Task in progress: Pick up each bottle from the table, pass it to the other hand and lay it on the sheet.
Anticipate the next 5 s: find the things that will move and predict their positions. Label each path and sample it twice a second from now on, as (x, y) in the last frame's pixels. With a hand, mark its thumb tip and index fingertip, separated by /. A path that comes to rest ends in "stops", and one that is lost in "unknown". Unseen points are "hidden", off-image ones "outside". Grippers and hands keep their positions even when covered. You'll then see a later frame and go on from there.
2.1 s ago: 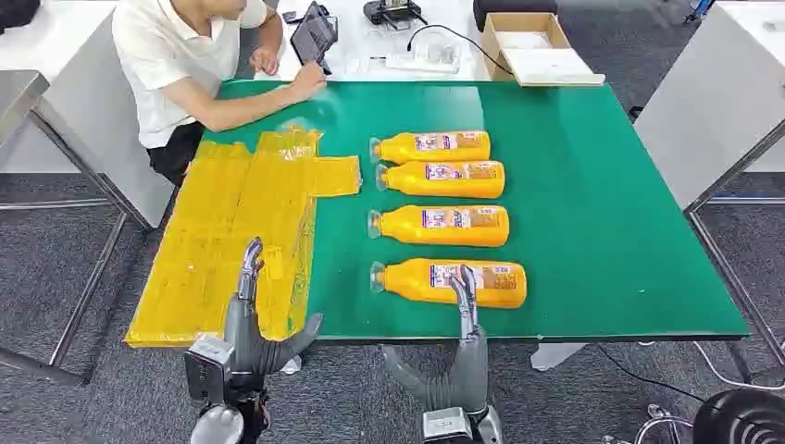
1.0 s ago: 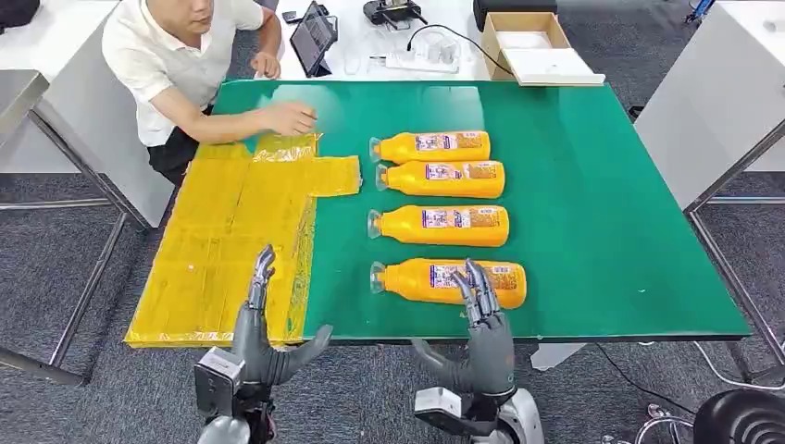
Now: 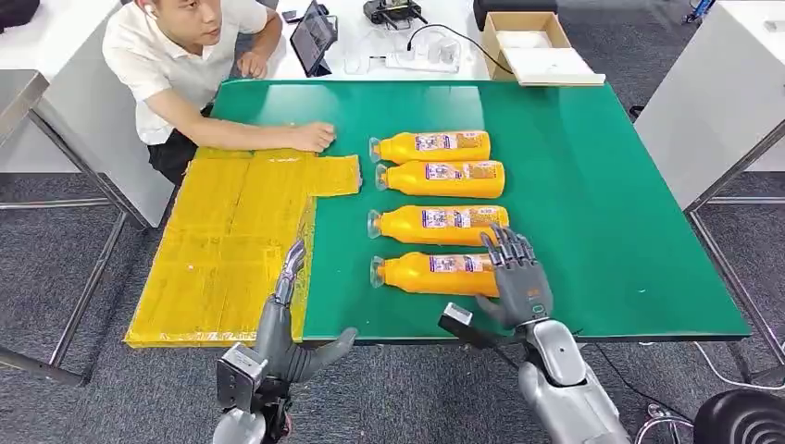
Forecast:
orange detergent bottle: (451, 274) (450, 277) (450, 276) (450, 271) (445, 270) (431, 277) (417, 283) (391, 293) (355, 305) (325, 307) (321, 304)
left robot hand: (355, 330)/(302, 240) (357, 329)/(305, 240) (358, 329)/(309, 240) (364, 325)/(317, 235) (362, 320)/(317, 233) (351, 314)/(306, 236) (340, 308)/(296, 239) (341, 316)/(300, 248) (361, 331)/(326, 250) (363, 324)/(332, 245) (351, 316)/(329, 267)
right robot hand: (477, 297)/(483, 234) (466, 314)/(475, 248) (464, 309)/(473, 247) (468, 299)/(479, 247) (468, 296)/(478, 252) (461, 305)/(467, 261) (454, 313)/(456, 271) (425, 336)/(425, 280) (399, 347)/(385, 287) (358, 353)/(356, 286) (365, 383)/(342, 277)
human hand on the right: (237, 65)/(244, 76) (242, 64)/(249, 76) (248, 65)/(255, 78) (251, 69)/(257, 82) (251, 71)/(258, 84) (248, 69)/(255, 82) (245, 67)/(253, 80) (245, 63)/(252, 75) stops

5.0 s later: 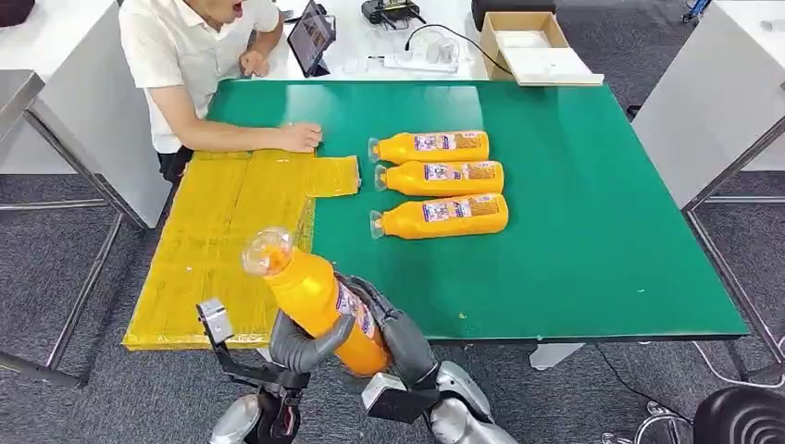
orange detergent bottle: (321, 304) (310, 316) (270, 309) (260, 286) (268, 269) (271, 266) (272, 267) (269, 267) (266, 266) (266, 217) (273, 129)
orange detergent bottle: (442, 216) (442, 216) (442, 216) (442, 216) (442, 216) (442, 217) (444, 218) (447, 234) (450, 252) (451, 262) (452, 260)
left robot hand: (351, 316)/(329, 267) (341, 321)/(290, 285) (288, 336)/(280, 275) (274, 313)/(282, 255) (284, 295)/(294, 239) (300, 289)/(299, 231) (314, 278)/(302, 223) (314, 272)/(285, 206) (312, 267)/(266, 188) (316, 264)/(260, 174) (332, 264)/(278, 166)
right robot hand: (365, 383)/(342, 277) (356, 412)/(359, 315) (458, 345)/(491, 260) (455, 322)/(490, 246) (416, 306)/(445, 237) (414, 308)/(437, 241) (414, 311)/(435, 246) (434, 305)/(454, 240) (456, 297)/(475, 232) (471, 291)/(489, 229) (473, 286)/(489, 232)
human hand on the left: (314, 125)/(323, 134) (314, 125)/(324, 134) (316, 125)/(326, 134) (317, 125)/(327, 134) (324, 132)/(334, 141) (341, 150)/(351, 159) (373, 195)/(380, 211) (349, 219)/(356, 240) (313, 235)/(321, 257) (298, 206)/(304, 226) (307, 124)/(305, 145)
human hand on the right: (240, 63)/(247, 75) (229, 75)/(235, 88) (225, 80)/(230, 94) stops

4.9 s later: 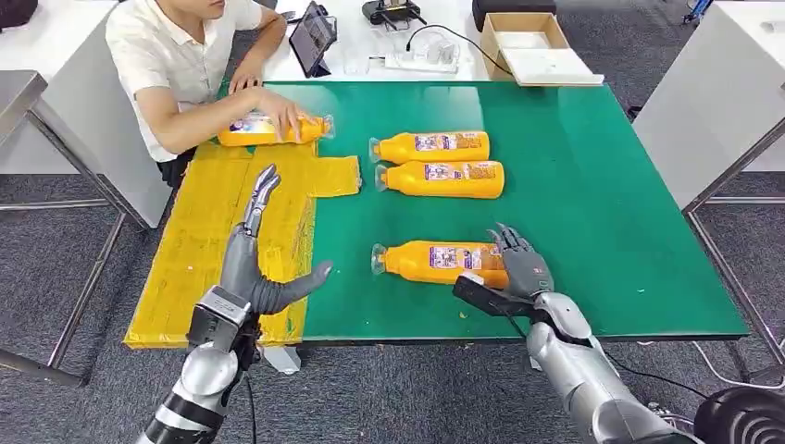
orange detergent bottle: (451, 262) (453, 251) (434, 256) (416, 256) (393, 242) (345, 262) (297, 282) (275, 278) (254, 274) (237, 270) (240, 264)
left robot hand: (330, 264)/(275, 167) (341, 264)/(292, 162) (333, 259)/(281, 171) (329, 263)/(280, 189) (342, 297)/(309, 229) (342, 299)/(310, 225) (342, 300)/(312, 221) (318, 298)/(274, 235) (294, 296)/(236, 250) (270, 296)/(215, 256) (252, 297)/(250, 234)
right robot hand: (472, 288)/(489, 231) (476, 277)/(486, 237) (462, 292)/(471, 246) (445, 303)/(455, 250) (412, 302)/(433, 243) (375, 321)/(390, 256) (337, 340)/(347, 269) (408, 343)/(434, 263) (478, 347)/(521, 257) (540, 349)/(598, 256) (553, 343)/(614, 269)
human hand on the left: (304, 113)/(300, 136) (316, 169)/(324, 179) stops

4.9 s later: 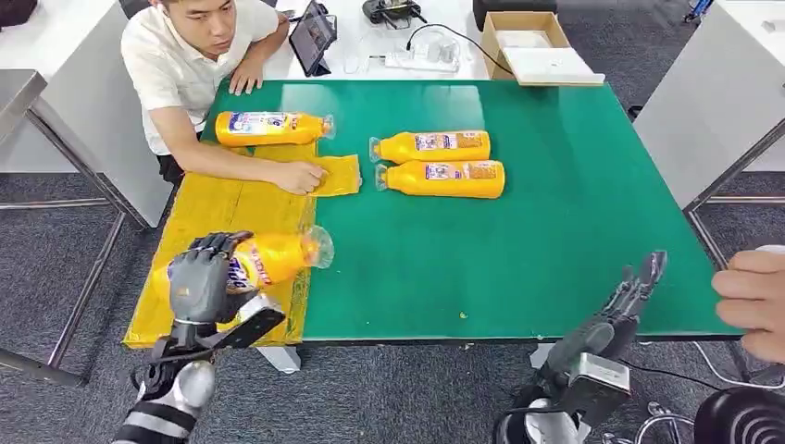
orange detergent bottle: (239, 265) (245, 259) (248, 258) (248, 259) (248, 259) (247, 260) (248, 233) (275, 178) (277, 168) stops
orange detergent bottle: (443, 179) (443, 179) (443, 179) (443, 179) (459, 237) (462, 250) (462, 252) (462, 250) (446, 248) (419, 251) (356, 279)
left robot hand: (251, 302)/(249, 234) (255, 280)/(256, 233) (261, 282)/(264, 220) (294, 273)/(258, 202) (298, 265)/(223, 180) (305, 269)/(225, 180) (312, 273)/(238, 179) (325, 272)/(266, 171) (319, 262)/(257, 180) (319, 267)/(269, 204) (363, 315)/(334, 233)
right robot hand: (559, 348)/(629, 269) (530, 323)/(553, 272) (515, 331)/(541, 276) (517, 325)/(547, 272) (455, 293)/(485, 232) (453, 289)/(477, 220) (463, 276)/(478, 225) (470, 273)/(482, 233) (465, 288)/(474, 240) (433, 301)/(448, 243) (384, 332)/(381, 257)
human hand on the left: (318, 167)/(325, 177) (320, 168)/(326, 178) (320, 168)/(326, 178) (371, 157)/(378, 180) (403, 212)/(399, 237) (350, 223)/(341, 249) (286, 215)/(294, 234) (304, 159)/(301, 179) (188, 168)/(184, 183) (182, 166)/(179, 179) (187, 171)/(183, 183)
second person's hand: (759, 251)/(730, 261) (776, 251)/(759, 276) outside outside outside outside outside outside outside outside outside

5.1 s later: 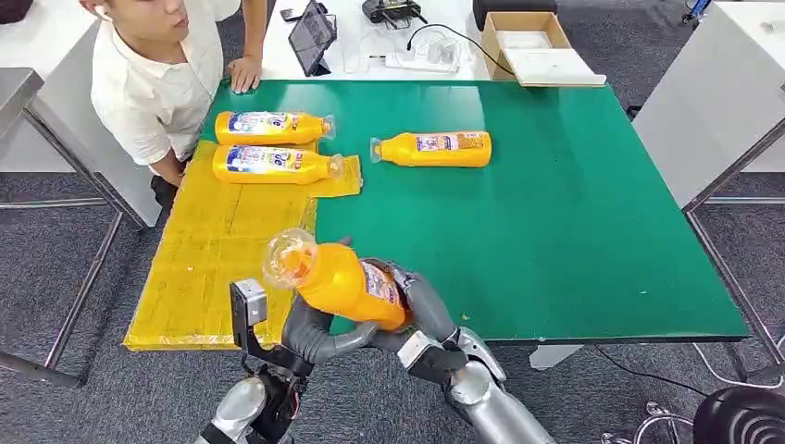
orange detergent bottle: (342, 286) (316, 293) (310, 288) (272, 267) (234, 247) (248, 234) (248, 253) (256, 251) stops
orange detergent bottle: (433, 148) (433, 148) (433, 148) (433, 148) (433, 148) (433, 148) (433, 148) (433, 148) (433, 148) (448, 248) (448, 267)
left robot hand: (374, 326)/(350, 239) (370, 325)/(346, 242) (358, 318)/(324, 267) (320, 292)/(273, 253) (282, 265)/(222, 238) (250, 265)/(248, 207) (251, 274)/(254, 224) (263, 282)/(273, 216) (278, 250)/(248, 173) (229, 234)/(153, 150) (266, 255)/(188, 173)
right robot hand: (374, 340)/(365, 260) (362, 347)/(347, 269) (335, 361)/(334, 266) (330, 390)/(325, 293) (324, 419)/(317, 320) (318, 419)/(307, 323) (314, 421)/(304, 323) (320, 421)/(307, 323) (323, 422)/(313, 320) (350, 399)/(351, 303) (443, 303)/(466, 239)
human hand on the left: (186, 173)/(183, 185) (191, 157)/(188, 173) (179, 94)/(184, 110) (187, 121)/(194, 135) (194, 147)/(203, 160) (195, 147)/(204, 161) (194, 151)/(205, 163) (221, 98)/(232, 117) (390, 129)/(397, 142) (402, 229)/(402, 248) (370, 243)/(362, 262)
human hand on the right: (227, 75)/(233, 92) (223, 71)/(232, 91) (226, 74)/(232, 91) (222, 78)/(225, 95) (219, 83)/(218, 99) (220, 83)/(218, 101) (216, 82)/(218, 101) (221, 83)/(221, 99) (224, 76)/(226, 92) (228, 78)/(229, 94) (220, 85)/(218, 101)

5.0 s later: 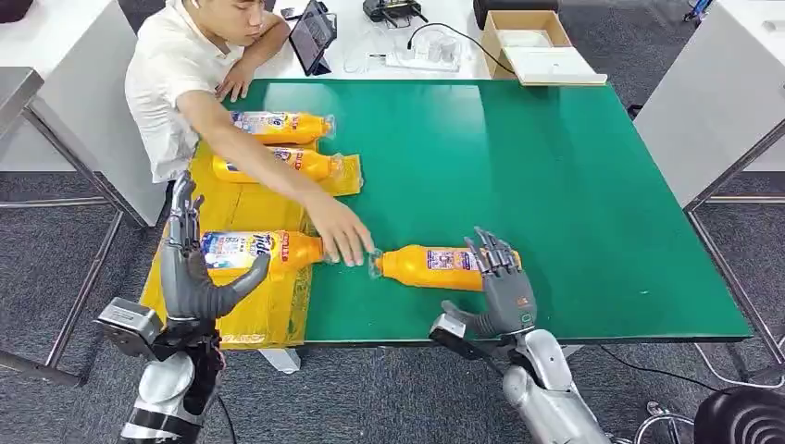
orange detergent bottle: (256, 251) (258, 228) (260, 205) (263, 197) stops
orange detergent bottle: (448, 267) (447, 266) (447, 265) (443, 260) (410, 268) (382, 278) (355, 290) (315, 309) (274, 322) (262, 287) (258, 282)
left robot hand: (266, 255)/(188, 173) (277, 255)/(203, 169) (289, 254)/(218, 166) (307, 250)/(248, 155) (299, 257)/(240, 177) (306, 281)/(250, 203) (322, 317)/(273, 232) (340, 345)/(303, 250) (341, 344)/(319, 256) (320, 318)/(297, 263) (315, 314)/(293, 260)
right robot hand: (443, 303)/(466, 239) (454, 296)/(475, 236) (464, 290)/(483, 232) (469, 282)/(483, 235) (444, 302)/(453, 250) (419, 317)/(430, 260) (395, 329)/(410, 265) (367, 348)/(373, 276) (341, 365)/(332, 283) (316, 378)/(315, 277) (313, 378)/(309, 275)
human hand on the left: (370, 243)/(362, 262) (316, 170)/(314, 187) (261, 98)/(266, 111) (233, 83)/(239, 96) (236, 76)/(242, 88) stops
human hand on the right: (220, 85)/(218, 101) (224, 85)/(224, 101) (228, 85)/(231, 102) (229, 88)/(234, 105) (229, 85)/(235, 101) stops

